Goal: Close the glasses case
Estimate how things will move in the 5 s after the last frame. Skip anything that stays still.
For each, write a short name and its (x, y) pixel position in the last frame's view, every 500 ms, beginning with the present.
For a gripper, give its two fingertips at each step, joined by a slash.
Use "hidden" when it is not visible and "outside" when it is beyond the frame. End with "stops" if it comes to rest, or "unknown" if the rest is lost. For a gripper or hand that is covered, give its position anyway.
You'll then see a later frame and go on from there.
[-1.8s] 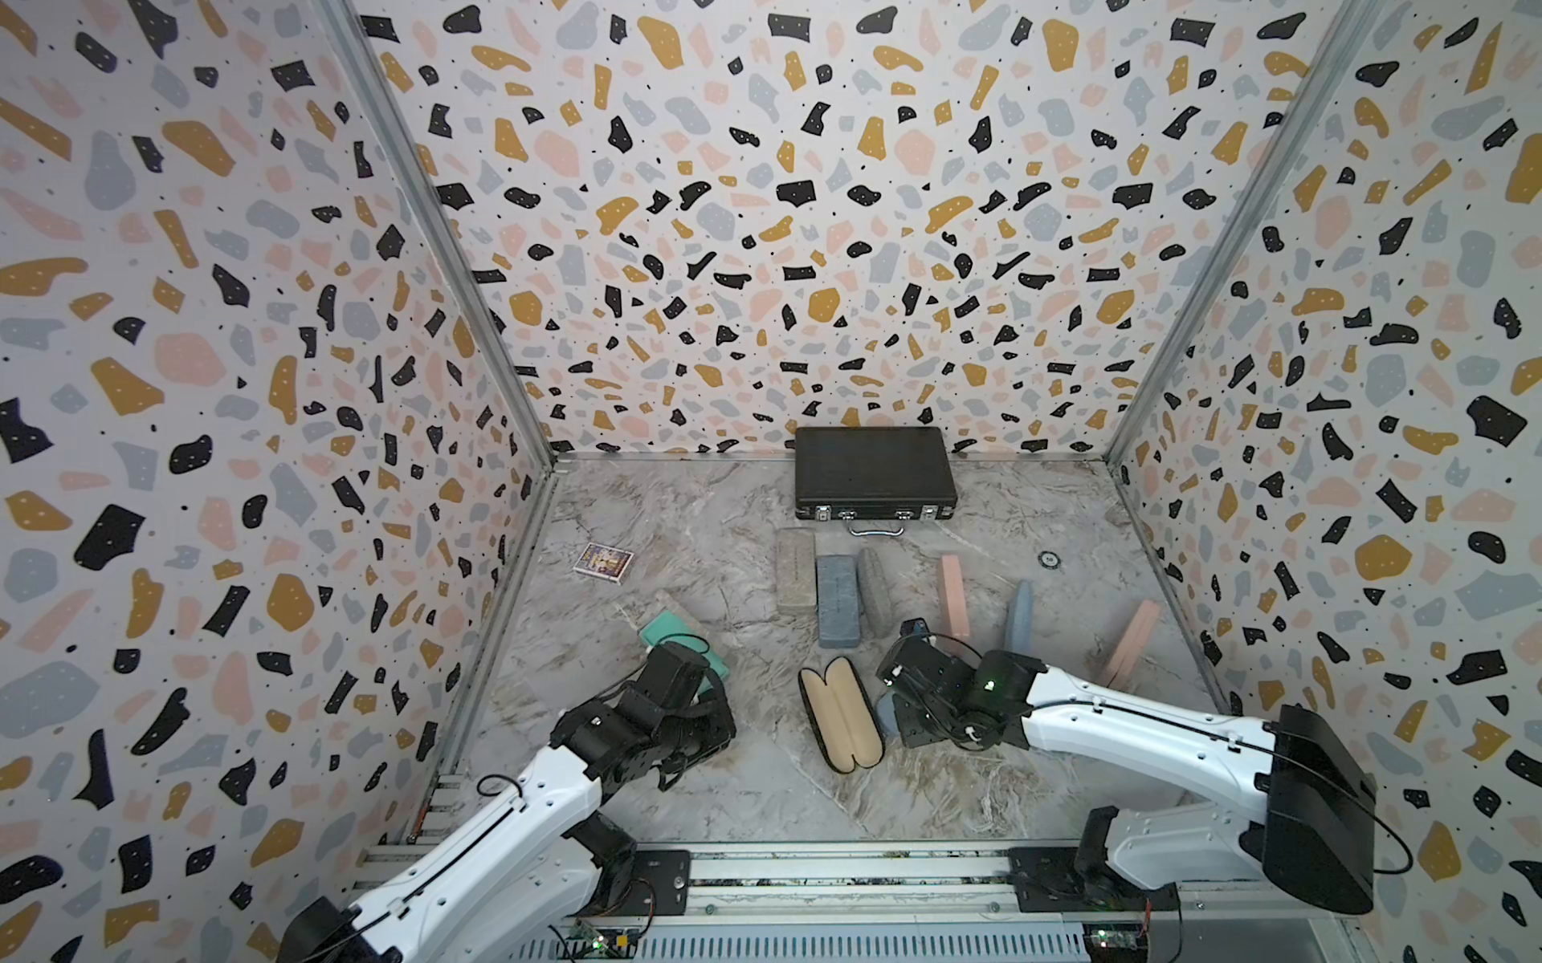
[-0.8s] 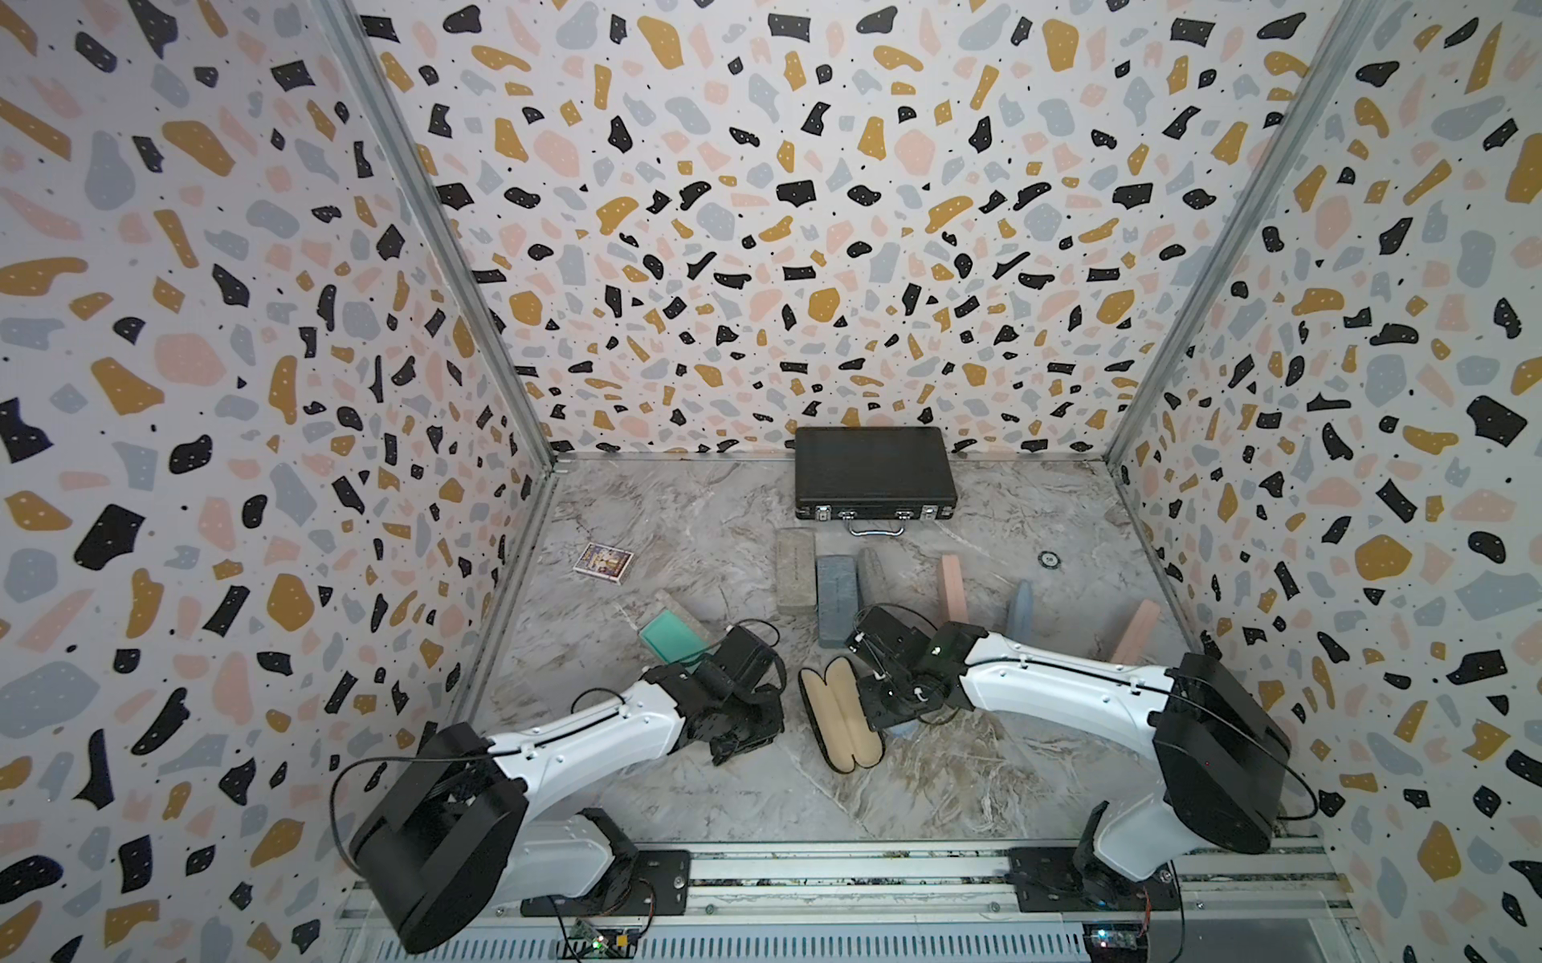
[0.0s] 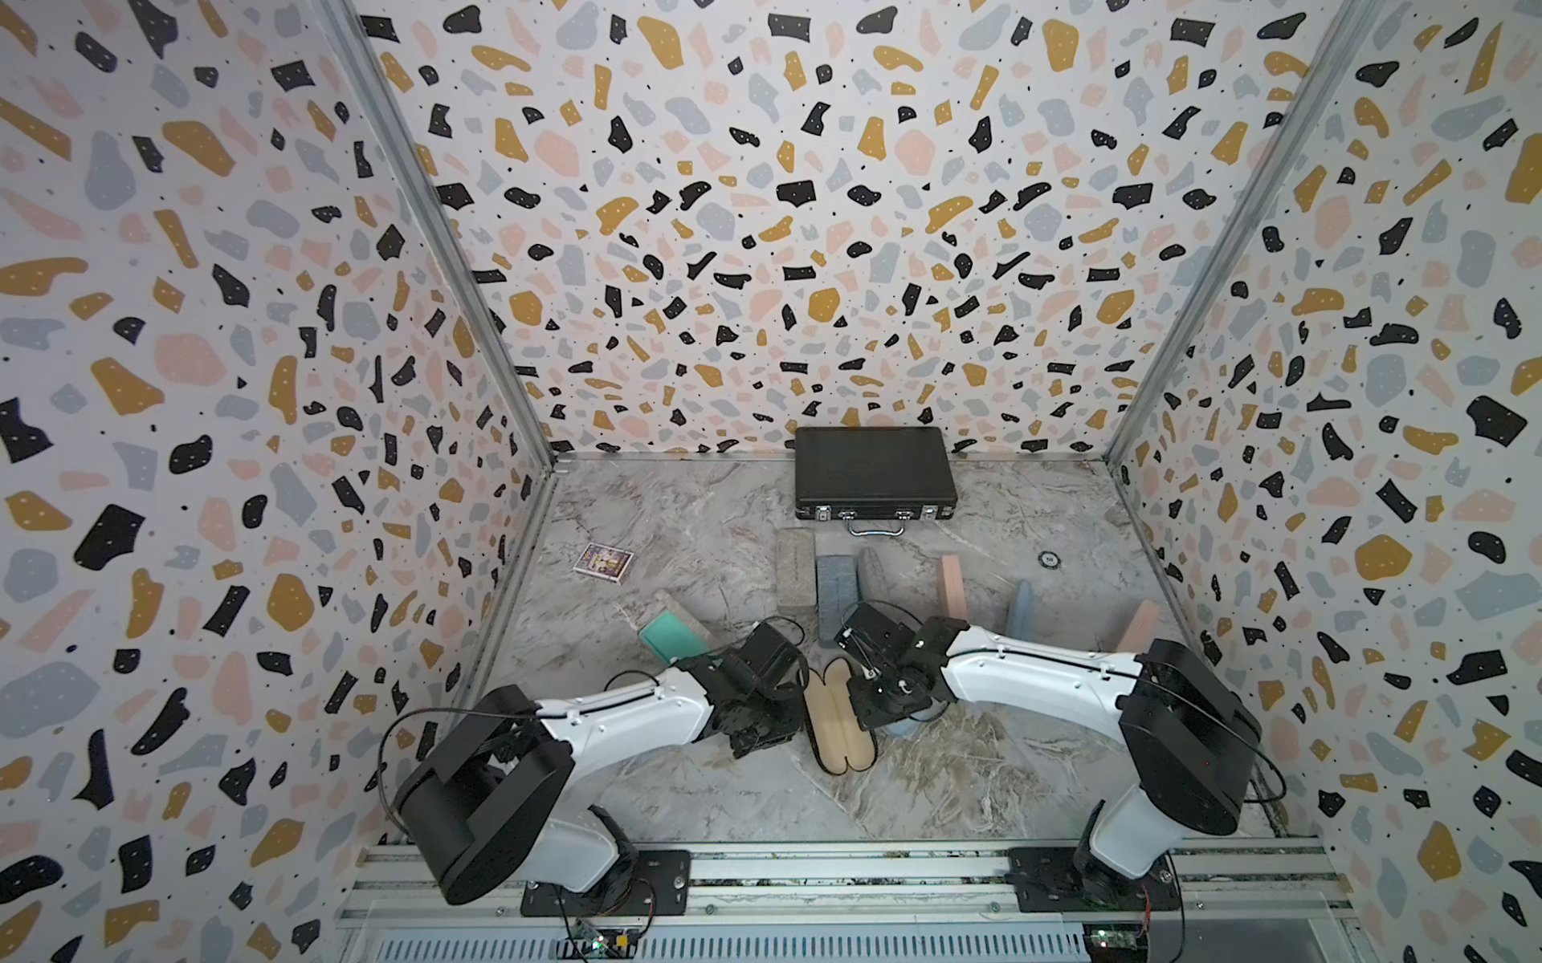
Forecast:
robot's left gripper: (793, 731)/(794, 730) (801, 724)/(803, 724) (796, 729)/(798, 728) (795, 729)/(796, 729) (797, 728)/(798, 728) (820, 714)/(822, 714) (781, 693)/(797, 689) (652, 713)/(709, 679) (631, 738)/(688, 699) (623, 758)/(678, 716) (623, 759)/(676, 716)
robot's right gripper: (869, 710)/(870, 710) (863, 712)/(864, 711) (853, 716)/(853, 716) (847, 717)/(847, 717) (843, 718)/(843, 718) (820, 715)/(821, 715) (820, 707)/(837, 702) (769, 704)/(800, 680) (727, 693)/(758, 661) (718, 692)/(747, 660) (708, 677)/(735, 647)

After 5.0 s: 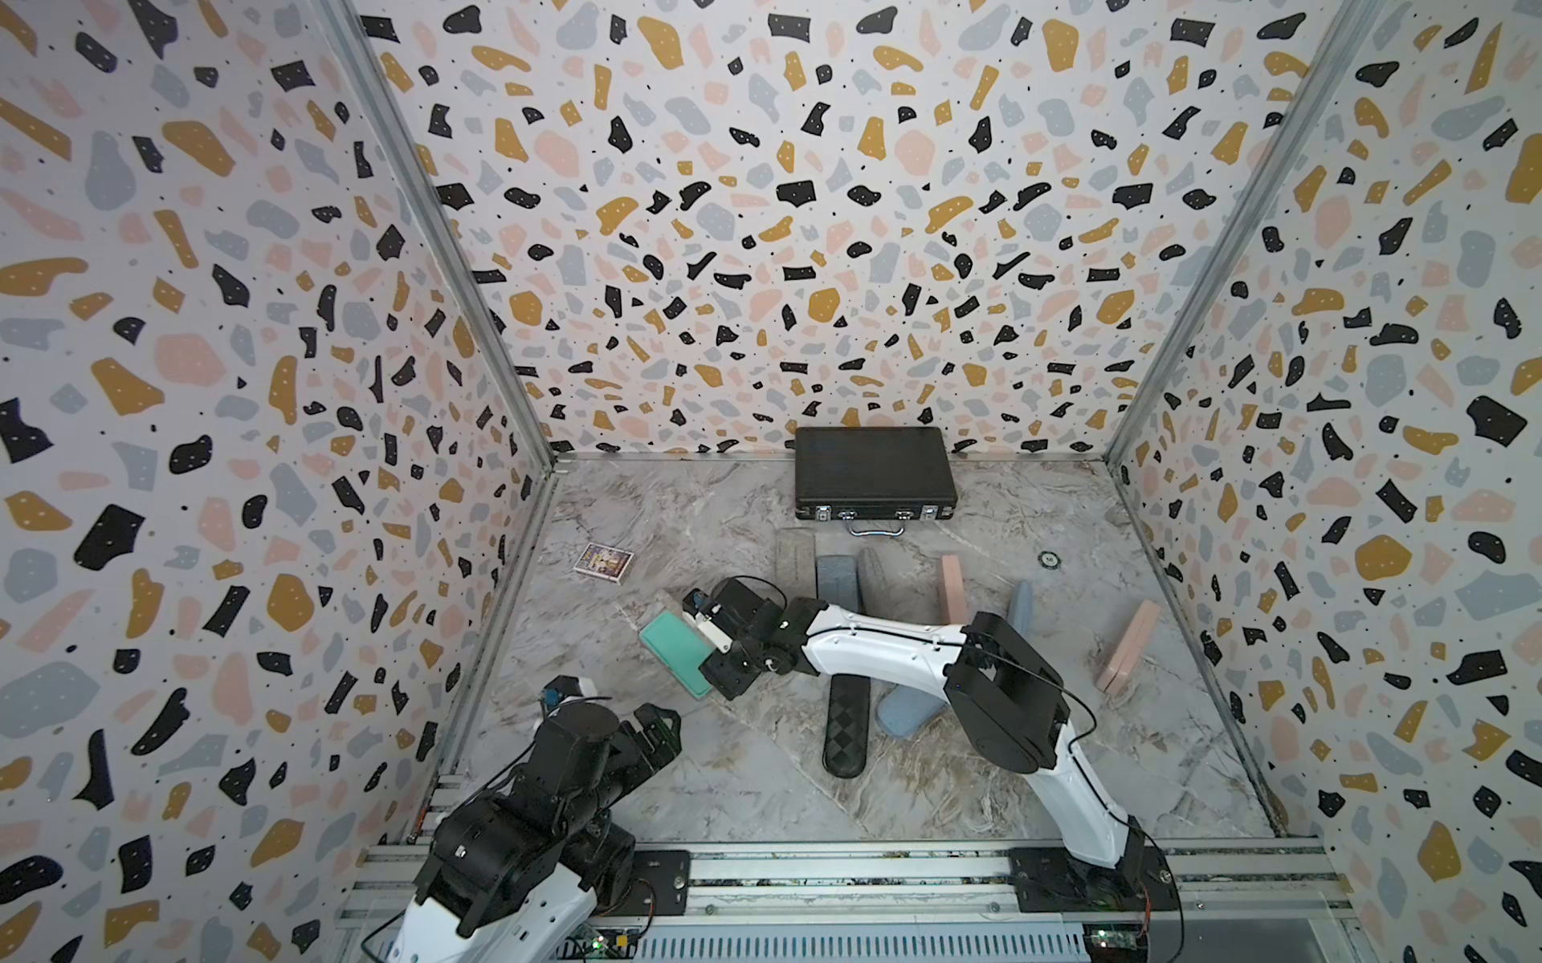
grey glasses case with mint green lining: (682, 652) (691, 652) (725, 657) (769, 670) (785, 679) stops
robot's left gripper: (623, 759)/(676, 716) (623, 759)/(676, 716) (630, 758)/(682, 716) (647, 760)/(698, 719) (656, 763)/(706, 721) (663, 758)/(713, 717) (704, 737)/(706, 735) (711, 737)/(713, 736) (728, 717)/(730, 716) (742, 705)/(744, 705) (752, 697)/(753, 696)
robot's right gripper: (708, 677)/(735, 647) (715, 653)/(722, 647) (766, 670)/(773, 664) (819, 700)/(828, 698) (814, 710)/(827, 706) (823, 714)/(846, 708) (868, 685)/(869, 685) (861, 686)/(861, 686) (848, 682)/(849, 682) (835, 679)/(835, 678) (829, 681)/(829, 680)

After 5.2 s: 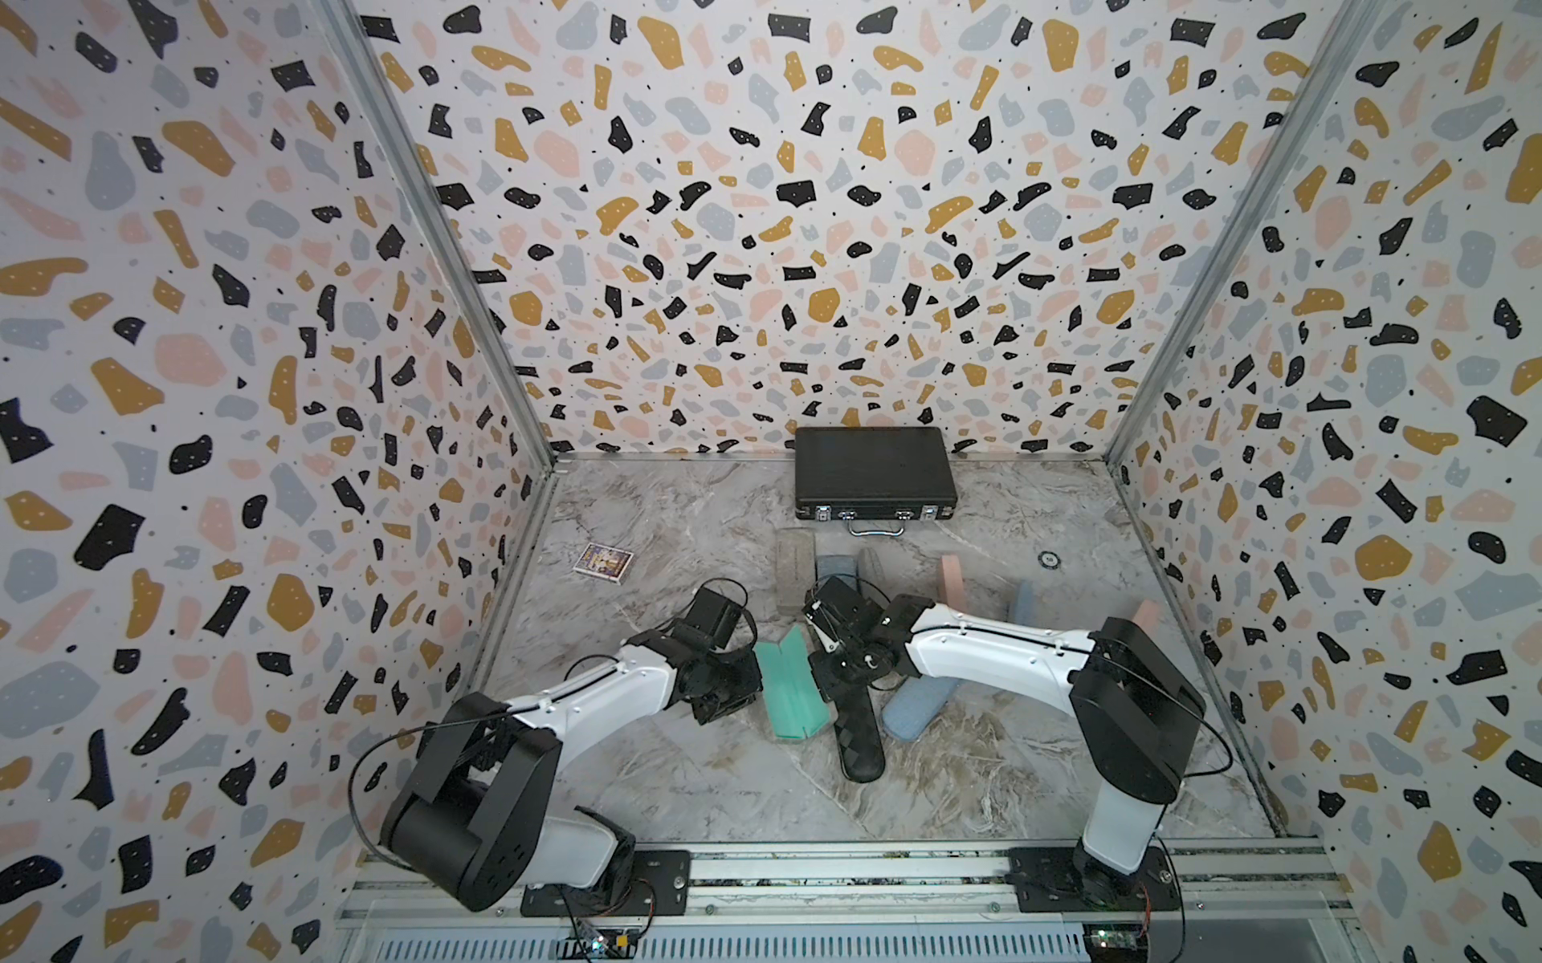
grey glasses case with mint green lining: (795, 681) (795, 681) (793, 684) (788, 686) (790, 689) (790, 689) (790, 689) (789, 689) (783, 693) (771, 703) (785, 720)
robot's left gripper: (755, 696)/(756, 695) (761, 692)/(762, 691) (775, 688)/(776, 688) (776, 685)/(778, 684) (757, 677)/(768, 673) (702, 688)/(763, 670) (714, 688)/(778, 683) (750, 685)/(813, 692) (781, 689)/(809, 692) (763, 705)/(781, 700) (788, 723)/(803, 716)
robot's right gripper: (825, 680)/(826, 680) (825, 683)/(825, 683) (806, 694)/(807, 694) (805, 696)/(805, 696) (830, 690)/(846, 681) (898, 699)/(939, 681) (926, 704)/(973, 688) (940, 707)/(988, 692) (938, 715)/(983, 701) (931, 721)/(973, 708) (925, 722)/(966, 709)

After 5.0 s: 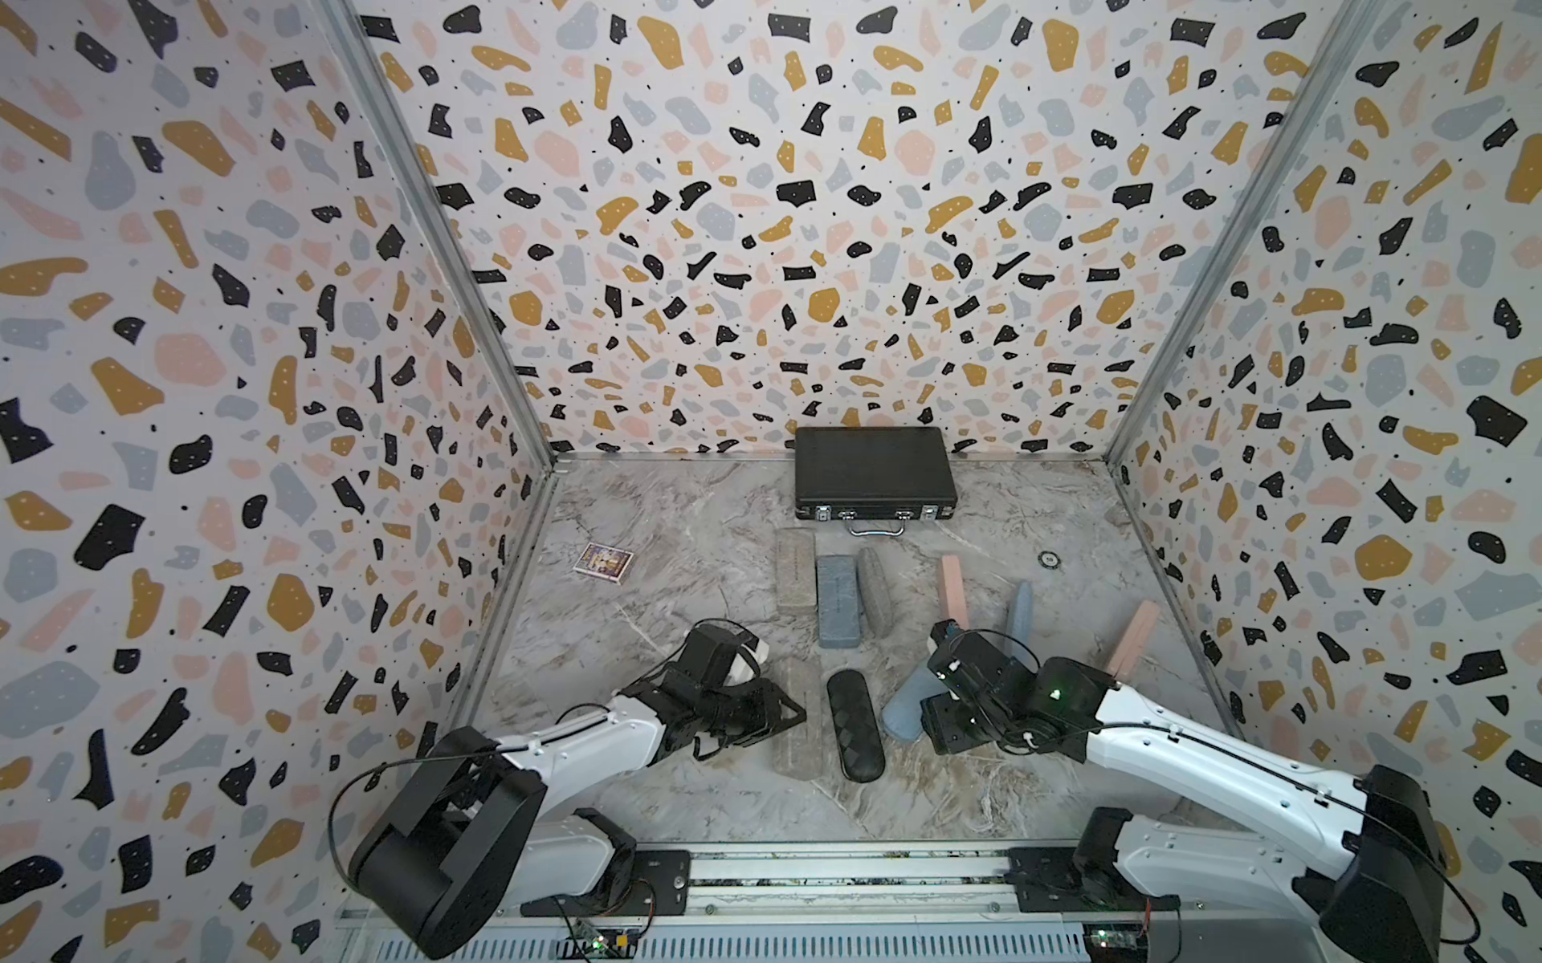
black glasses case with tan lining: (855, 725) (855, 725) (855, 725) (855, 725) (855, 725) (868, 664) (899, 580) (911, 576) (911, 580) stops
robot's left gripper: (788, 723)/(803, 716) (764, 722)/(795, 710) (712, 699)/(751, 683) (686, 710)/(726, 691) (686, 711)/(725, 691) (681, 684)/(721, 663) (693, 648)/(729, 626) (694, 638)/(730, 616) stops
robot's right gripper: (925, 722)/(966, 709) (923, 725)/(963, 712) (865, 727)/(906, 708) (844, 743)/(887, 721) (836, 748)/(878, 727) (830, 705)/(865, 688) (890, 584)/(926, 575) (898, 582)/(932, 575) (891, 600)/(924, 594) stops

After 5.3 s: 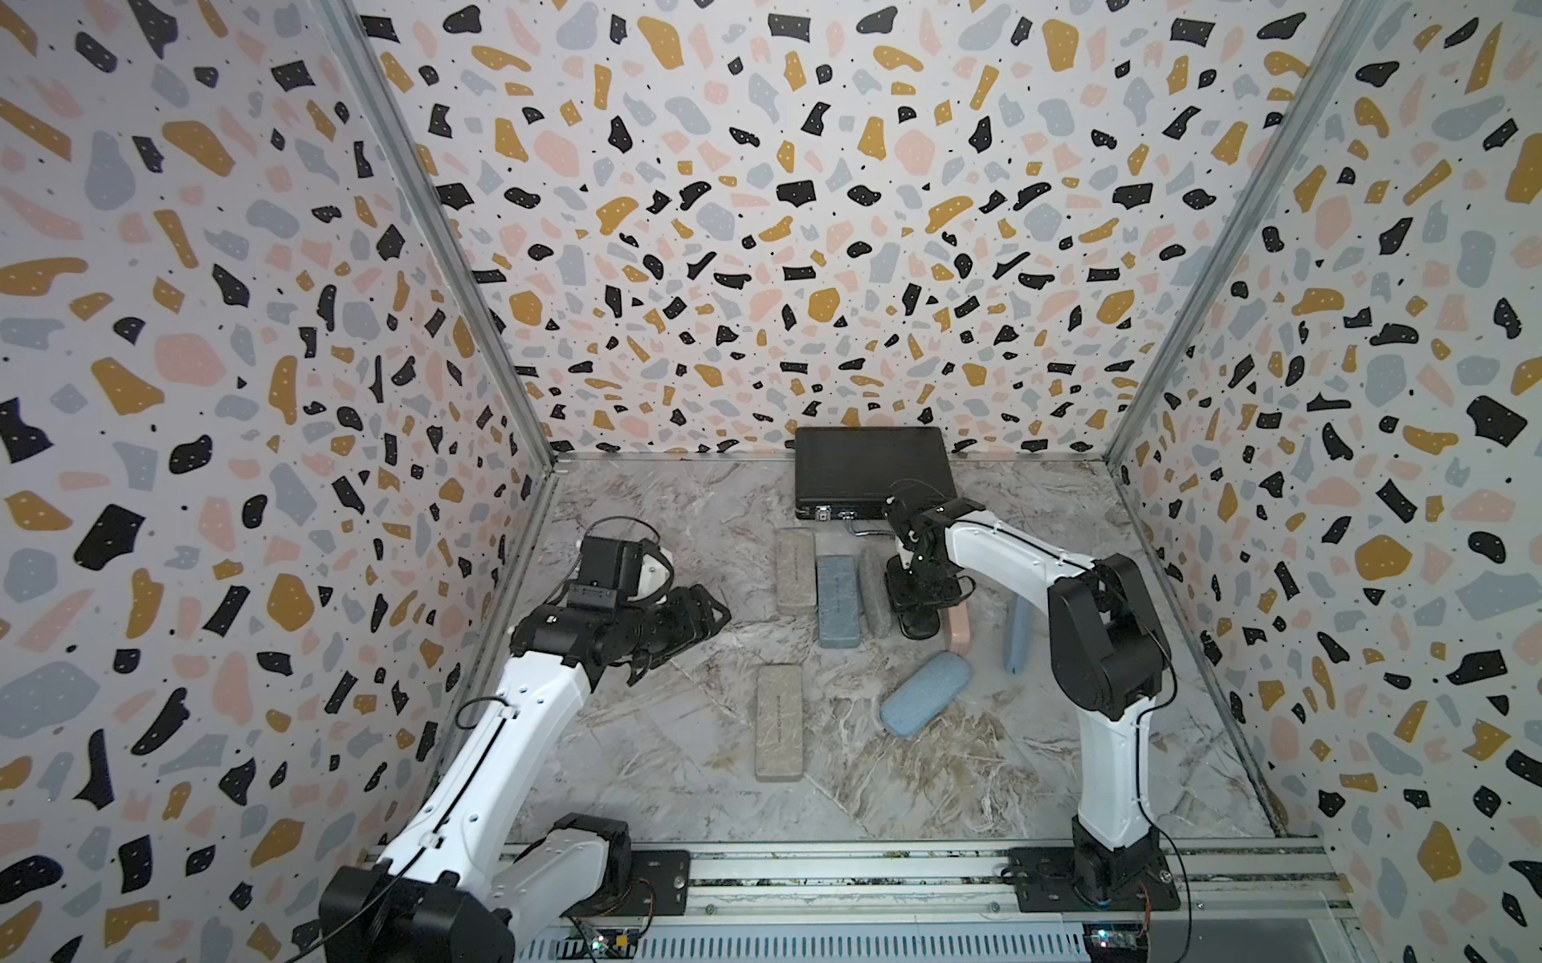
pink glasses case: (954, 602) (954, 602) (954, 602) (954, 602) (956, 602) (957, 597) (946, 621) (899, 672) (873, 691) (847, 711) (828, 729)
robot's left gripper: (692, 635)/(728, 614) (689, 638)/(726, 618) (693, 633)/(729, 612) (695, 637)/(730, 615) (696, 640)/(731, 618) (695, 648)/(730, 626) (693, 664)/(728, 640) (694, 680)/(727, 655) (694, 686)/(727, 660) stops
robot's right gripper: (896, 610)/(930, 606) (890, 618)/(930, 613) (906, 579)/(951, 572) (931, 591)/(974, 583) (940, 607)/(969, 603) (949, 602)/(966, 600) (952, 605)/(970, 606) (895, 679)/(911, 682) (850, 701)/(866, 704) (835, 720)/(851, 723) (825, 734)/(841, 737)

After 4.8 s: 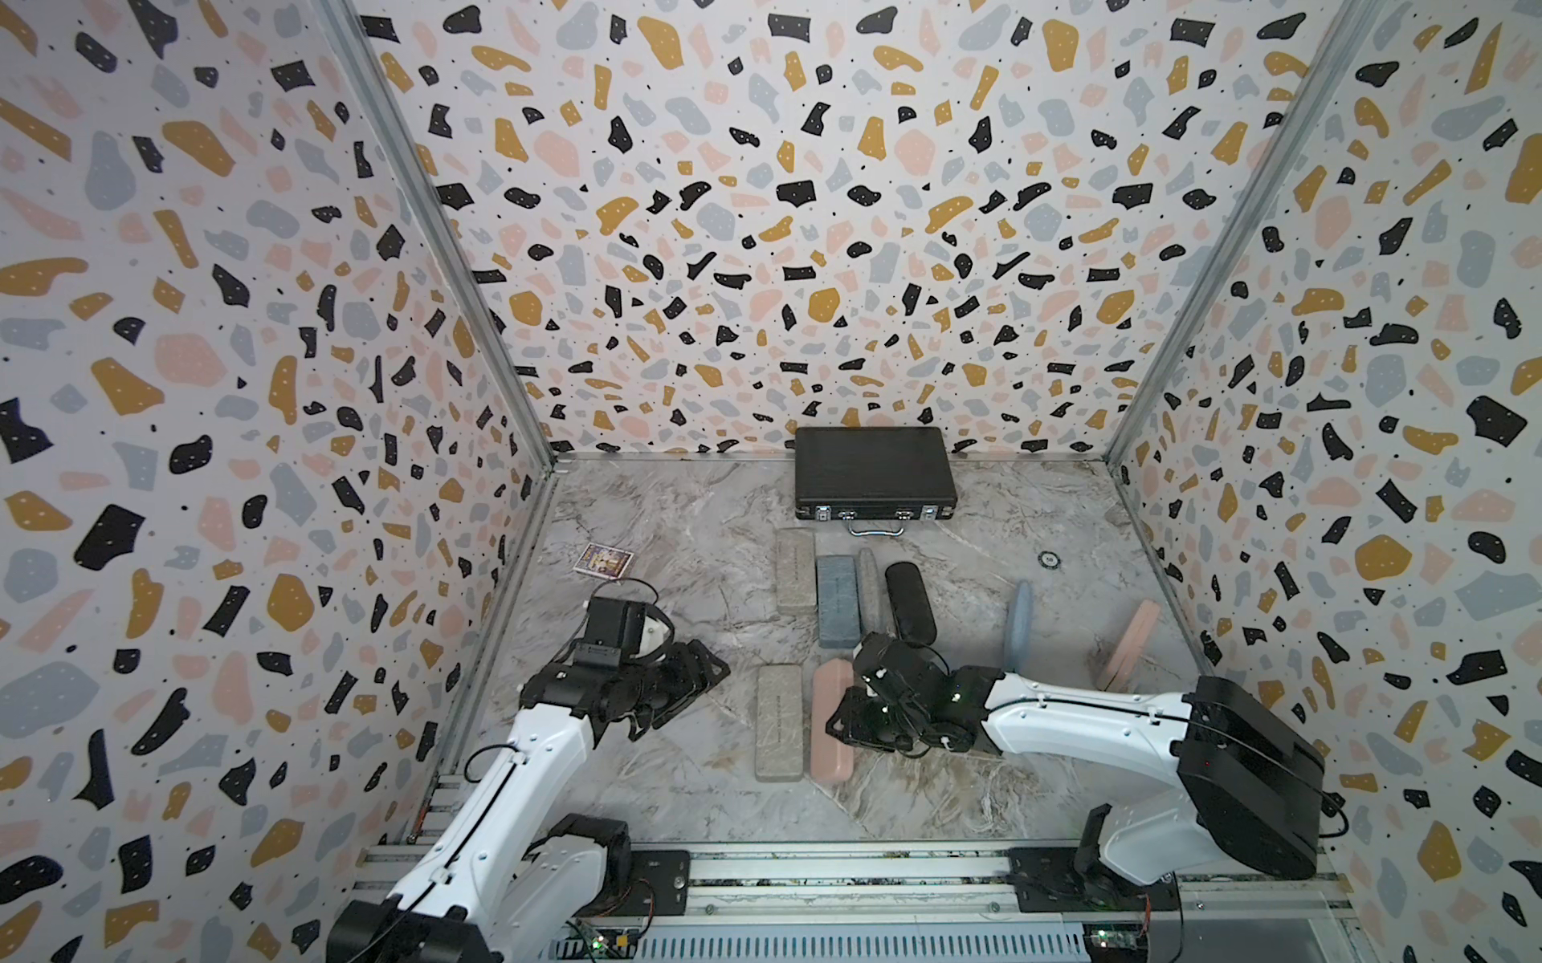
light blue glasses case: hidden (925, 693) (925, 693) (925, 693) (927, 691) (949, 683) (961, 652) (961, 610) stops
robot's right gripper: (828, 727)/(844, 731) (827, 736)/(855, 741) (862, 713)/(908, 719) (911, 682)/(970, 700) (893, 690)/(948, 708) (919, 702)/(957, 713) (953, 643)/(992, 652) (943, 620)/(978, 624) (947, 601)/(997, 606) (1073, 606)/(1132, 625) (1103, 634)/(1160, 657)

